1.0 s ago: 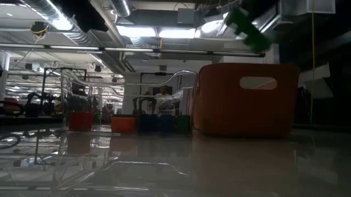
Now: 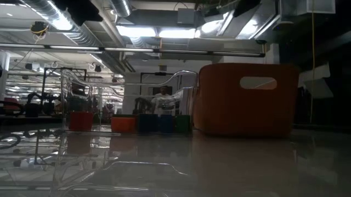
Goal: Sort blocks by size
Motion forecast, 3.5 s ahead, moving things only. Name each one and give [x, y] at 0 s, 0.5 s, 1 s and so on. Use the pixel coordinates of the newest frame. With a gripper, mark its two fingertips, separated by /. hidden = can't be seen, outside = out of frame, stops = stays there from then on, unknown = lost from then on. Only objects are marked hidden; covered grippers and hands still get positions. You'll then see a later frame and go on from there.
robot's left gripper: [102, 21]/[98, 15] [97, 30]/[93, 23] [88, 40]/[84, 33] [95, 55]/[91, 49] [95, 59]/[92, 53] stops
robot's right gripper: [236, 8]/[233, 12] [260, 9]/[257, 15] [282, 22]/[278, 30] [284, 50]/[280, 56] [276, 56]/[274, 61] [275, 59]/[274, 63] stops

